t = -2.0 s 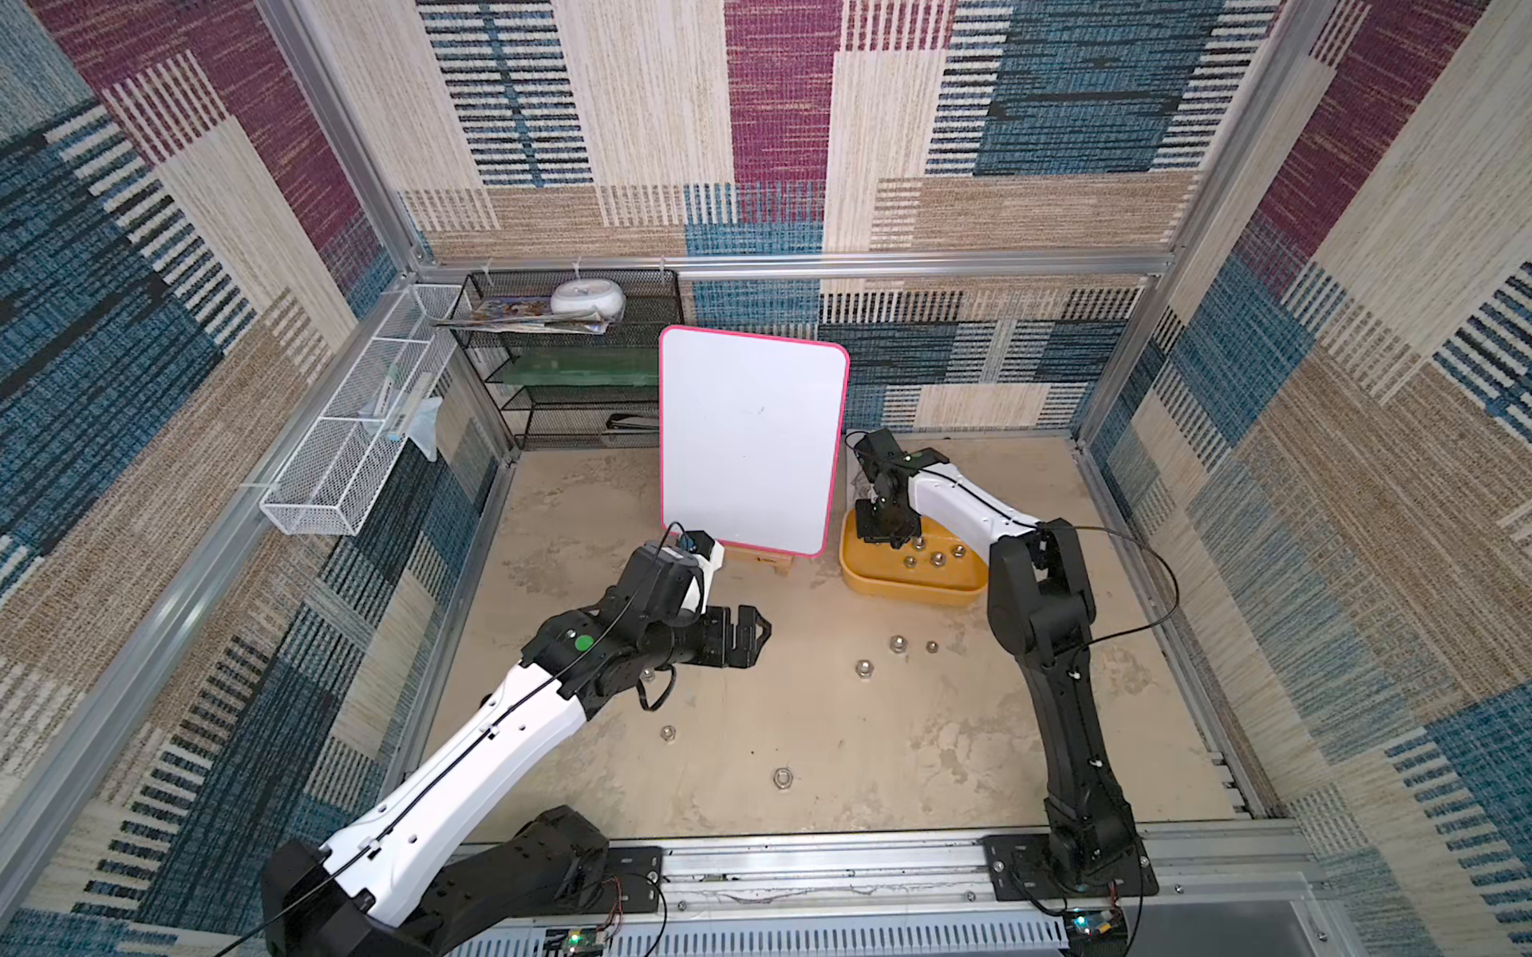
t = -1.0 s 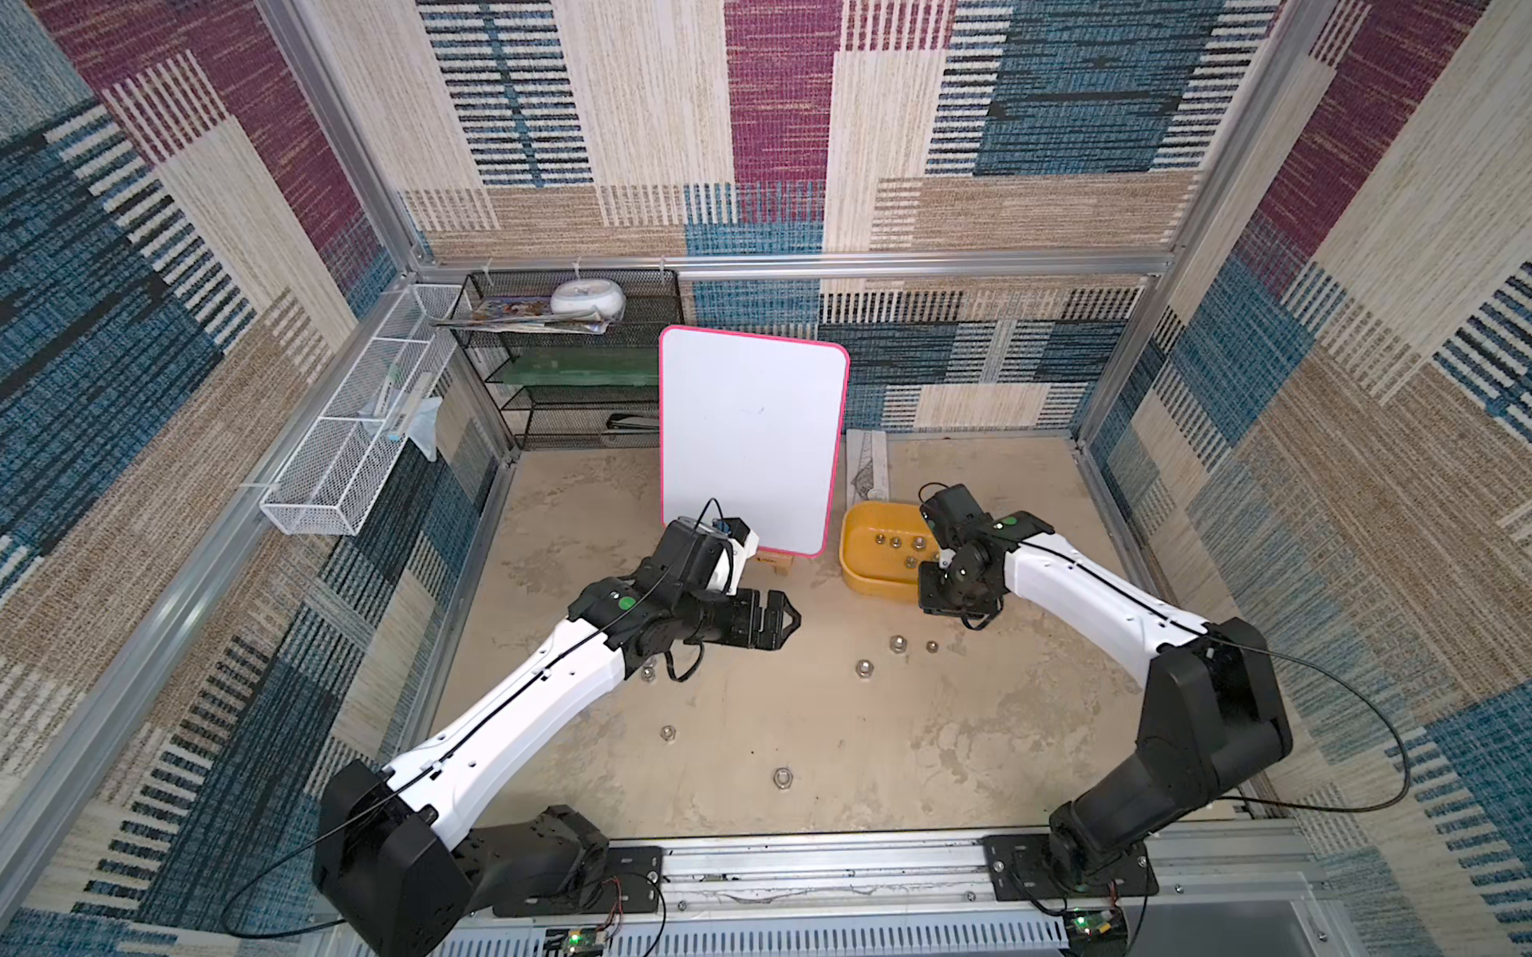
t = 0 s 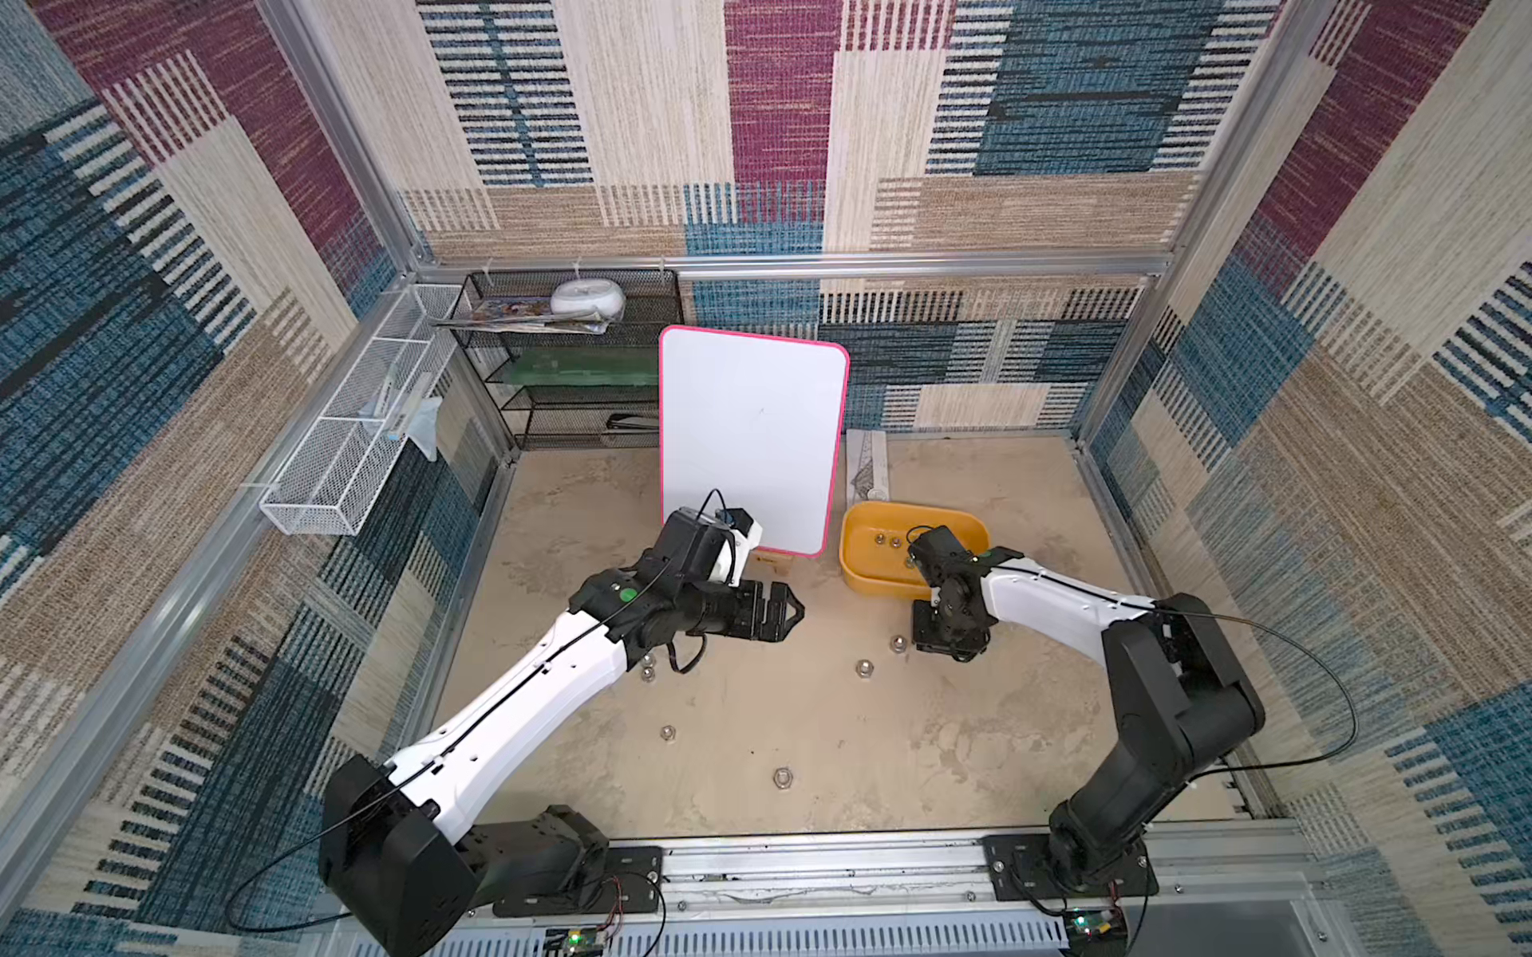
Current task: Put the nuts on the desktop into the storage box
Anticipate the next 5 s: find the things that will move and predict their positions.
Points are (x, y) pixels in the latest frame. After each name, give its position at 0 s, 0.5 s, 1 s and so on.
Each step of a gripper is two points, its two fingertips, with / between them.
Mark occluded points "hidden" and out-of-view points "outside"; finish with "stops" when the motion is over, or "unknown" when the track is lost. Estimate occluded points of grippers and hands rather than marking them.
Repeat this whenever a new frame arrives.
robot's left gripper: (745, 607)/(802, 613) (745, 608)/(802, 614) (746, 609)/(803, 615) (745, 609)/(802, 615) (739, 613)/(797, 618) (729, 614)/(788, 619) (725, 613)/(785, 618) (723, 618)/(783, 623) (728, 614)/(787, 618) (719, 620)/(779, 626) (714, 628)/(774, 632)
robot's right gripper: (922, 647)/(943, 650) (922, 648)/(941, 651) (926, 641)/(937, 642) (926, 588)/(937, 589) (899, 542)/(910, 543) (880, 554)/(890, 554) (871, 554)/(881, 554) (872, 539)/(890, 539) (898, 576)/(918, 576) (890, 630)/(914, 630) (888, 641)/(913, 643)

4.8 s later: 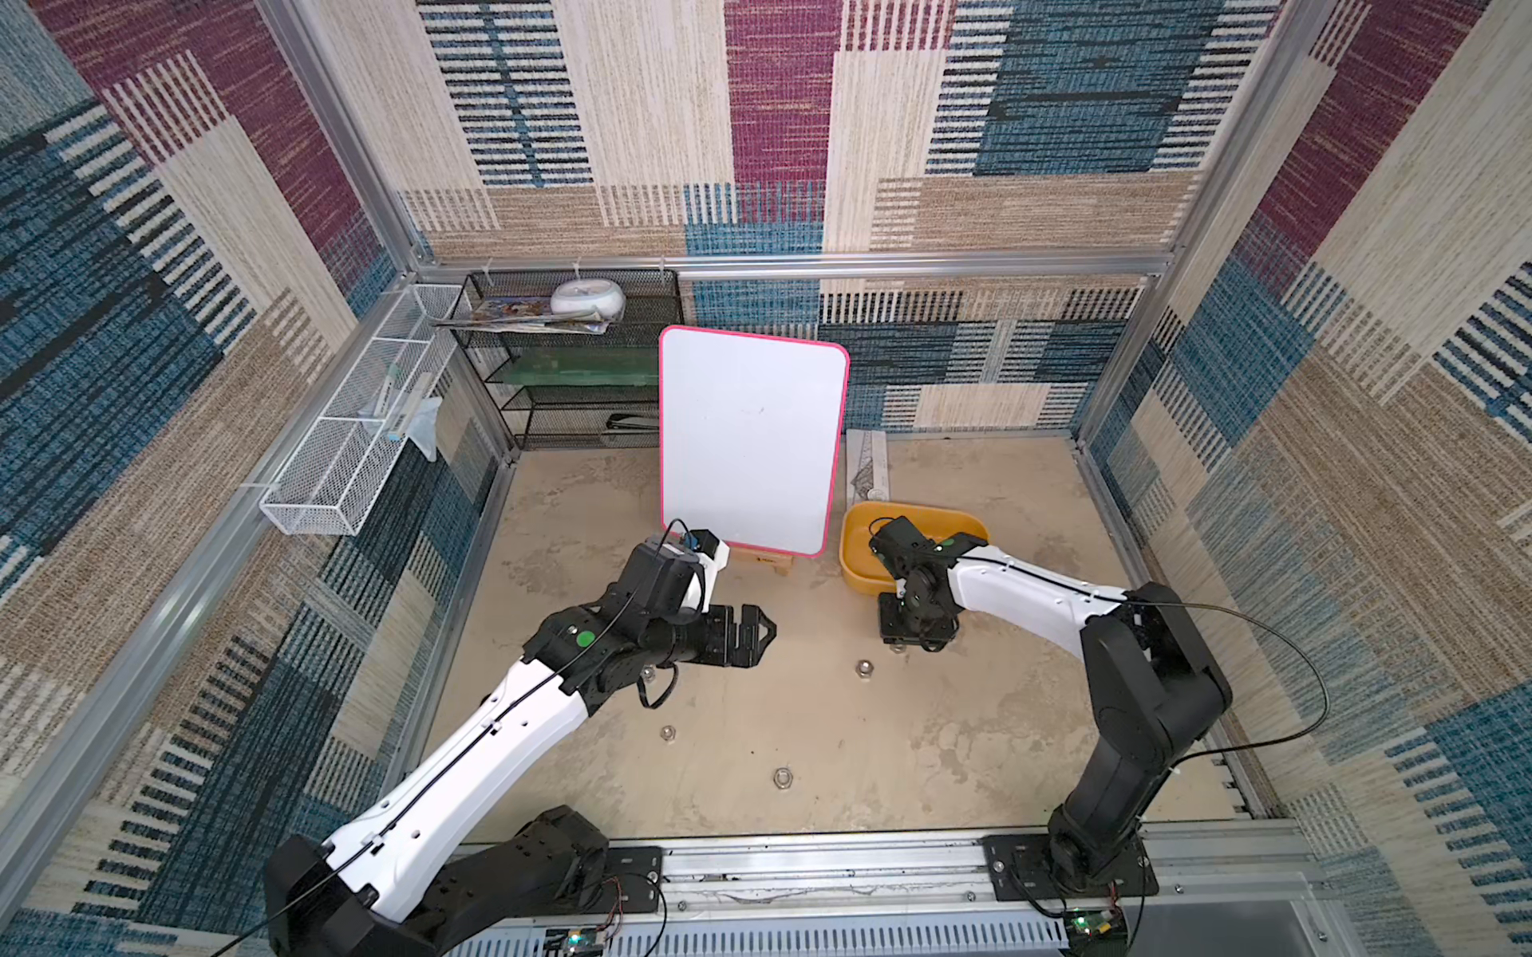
metal nut: (898, 644) hidden hidden hidden hidden hidden hidden (943, 543) hidden hidden (943, 543)
robot's left gripper: (714, 626)/(774, 630) (714, 628)/(774, 632) (713, 627)/(773, 630) (715, 625)/(775, 629) (716, 621)/(777, 625) (720, 612)/(781, 617) (723, 609)/(783, 613) (720, 612)/(780, 617) (708, 629)/(769, 634) (700, 639)/(761, 644) (692, 648)/(754, 652)
robot's right gripper: (889, 638)/(914, 640) (886, 646)/(910, 649) (886, 642)/(901, 643) (895, 599)/(912, 600) (914, 544)/(930, 545) (932, 544)/(947, 545) (934, 541)/(949, 542) (938, 526)/(958, 529) (902, 584)/(927, 584) (864, 645)/(888, 639) (849, 665)/(874, 656)

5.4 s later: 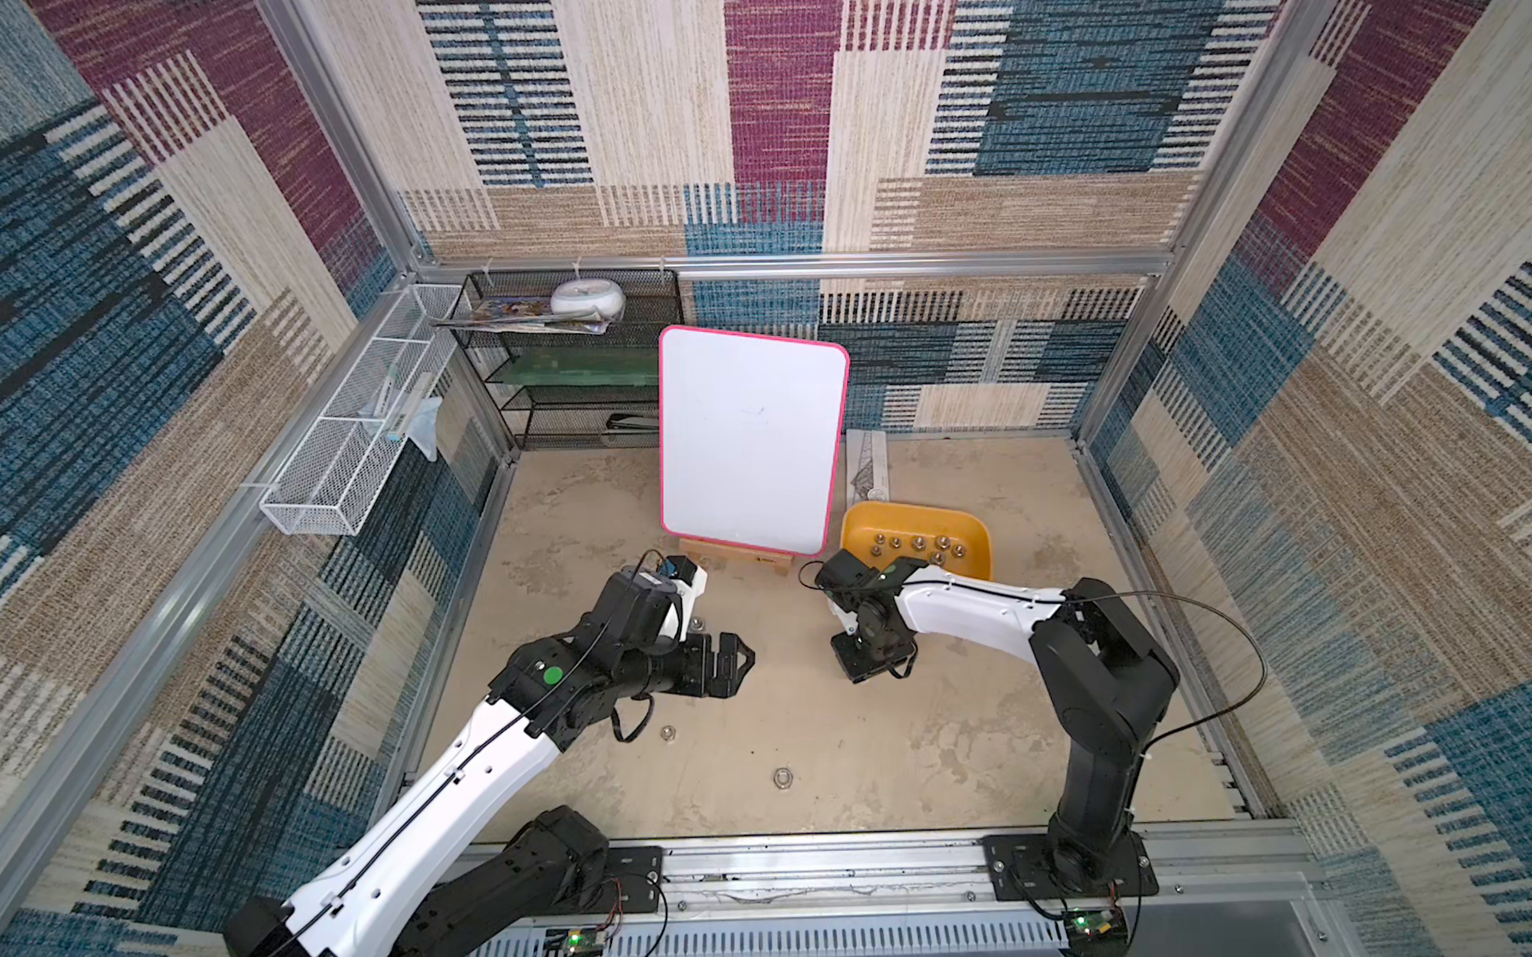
robot's left gripper: (691, 653)/(753, 658) (692, 654)/(753, 658) (699, 647)/(760, 651) (716, 629)/(776, 633) (718, 619)/(778, 624) (713, 621)/(774, 626) (702, 630)/(763, 634) (673, 648)/(736, 649) (638, 678)/(704, 674) (632, 689)/(698, 686) (629, 690)/(695, 688)
robot's right gripper: (850, 675)/(872, 666) (854, 656)/(868, 650) (876, 573)/(892, 570) (886, 545)/(901, 544) (866, 538)/(880, 537) (857, 535)/(880, 533) (870, 543)/(893, 541) (842, 630)/(866, 623) (794, 710)/(819, 700) (774, 767)/(800, 755) (772, 789)/(799, 775)

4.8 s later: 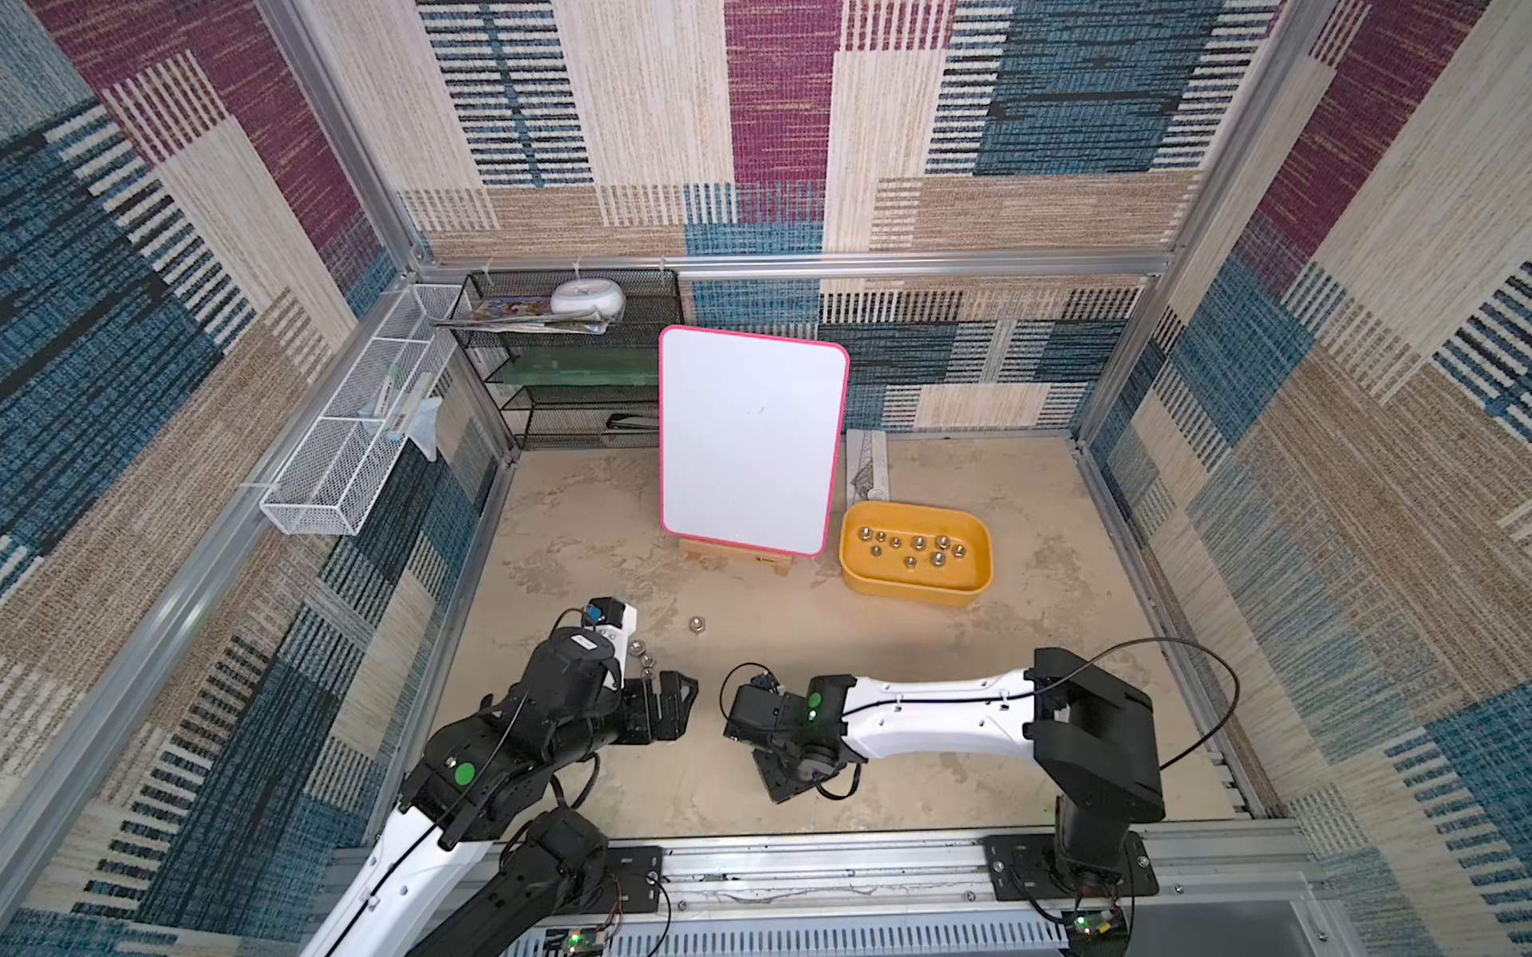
robot's left gripper: (631, 689)/(697, 686) (627, 693)/(694, 690) (633, 692)/(699, 690) (664, 677)/(727, 675) (702, 640)/(762, 639) (717, 618)/(777, 619) (717, 610)/(776, 608) (713, 606)/(772, 604) (712, 605)/(771, 602) (712, 605)/(770, 602) (694, 612)/(756, 606)
robot's right gripper: (773, 784)/(801, 770) (778, 785)/(800, 774) (795, 762)/(811, 755) (844, 670)/(860, 667) (887, 566)/(903, 566) (899, 535)/(914, 536) (870, 534)/(885, 534) (856, 542)/(871, 542) (849, 545)/(871, 545) (864, 520)/(886, 520) (947, 548)/(970, 551)

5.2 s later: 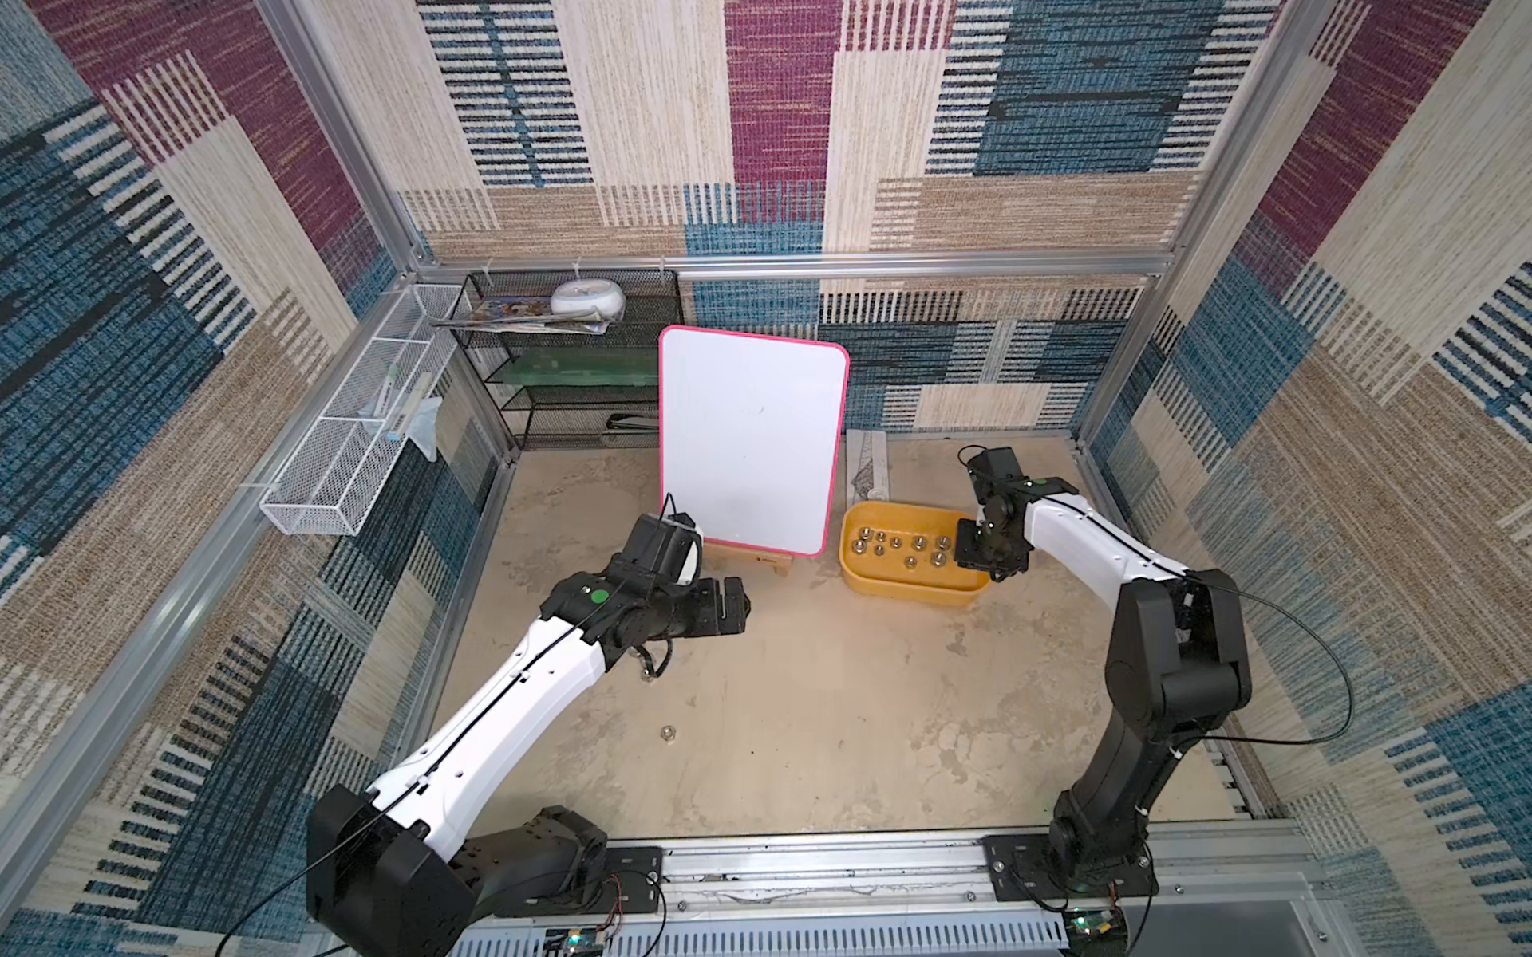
yellow storage box: (914, 553) (918, 554) (922, 555) (918, 570) (908, 595) (898, 620) (845, 646) (809, 641) stops
small metal nut: (878, 550) (881, 551) (884, 552) (880, 568) (869, 592) (859, 617) (804, 648) (768, 646) stops
metal nut: (943, 543) (944, 543) (945, 543) (942, 558) (937, 583) (931, 608) (876, 629) (838, 622) stops
metal nut: (864, 534) (866, 536) (868, 538) (864, 552) (856, 575) (847, 598) (788, 629) (752, 629) stops
metal nut: (859, 545) (861, 547) (863, 549) (858, 565) (848, 589) (838, 612) (780, 644) (747, 644) stops
robot's left gripper: (686, 613)/(749, 606) (697, 618)/(758, 613) (701, 620)/(760, 615) (698, 622)/(758, 618) (696, 625)/(756, 620) (685, 627)/(746, 619) (670, 633)/(733, 623) (657, 644)/(721, 633) (658, 646)/(722, 635) (641, 665)/(706, 645) (628, 751)/(679, 722)
robot's right gripper: (966, 561)/(988, 565) (980, 547)/(1003, 552) (992, 556)/(1008, 560) (998, 572)/(1004, 573) (1005, 592)/(1010, 594) (974, 637)/(980, 638) (922, 654)/(927, 654) (885, 644)/(890, 644) (888, 649)/(905, 650) (869, 607)/(907, 603) (824, 647)/(868, 621)

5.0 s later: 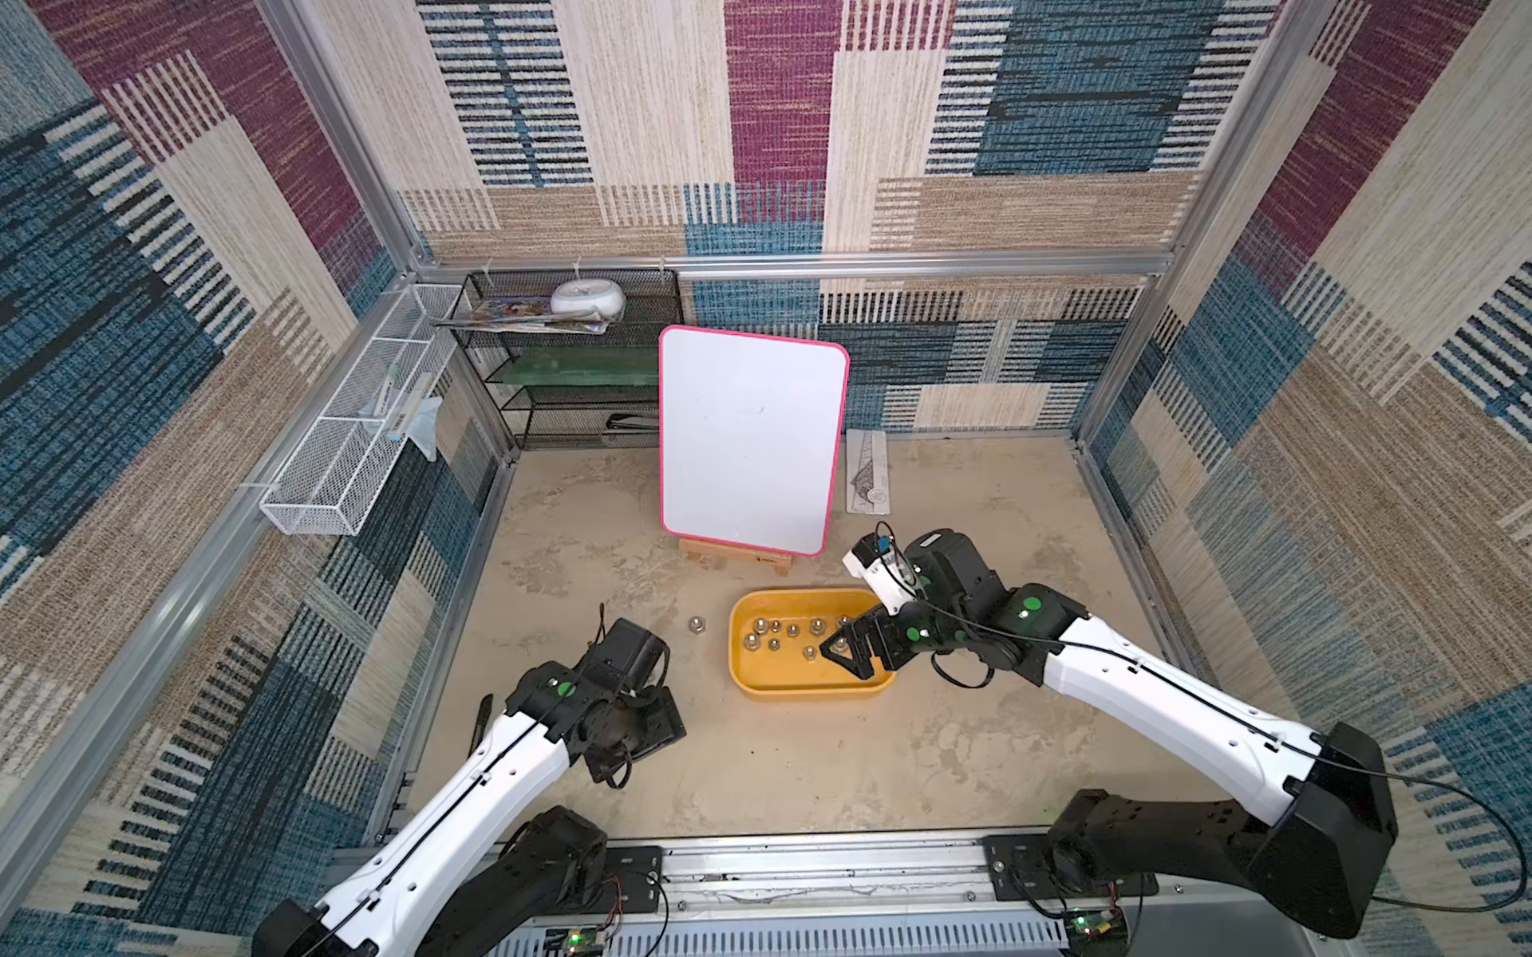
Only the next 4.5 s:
robot's left gripper: (627, 756)/(677, 728) (633, 758)/(668, 738) (648, 748)/(675, 730) (653, 746)/(677, 730) (660, 743)/(677, 731) (664, 723)/(676, 715) (716, 643)/(729, 638) (777, 643)/(790, 640) (785, 650)/(797, 648) (779, 642)/(807, 639)
robot's right gripper: (822, 650)/(865, 623) (816, 660)/(858, 630) (819, 656)/(862, 625) (820, 655)/(864, 625) (820, 655)/(864, 625) (821, 655)/(865, 625) (838, 655)/(885, 628) (861, 659)/(912, 637) stops

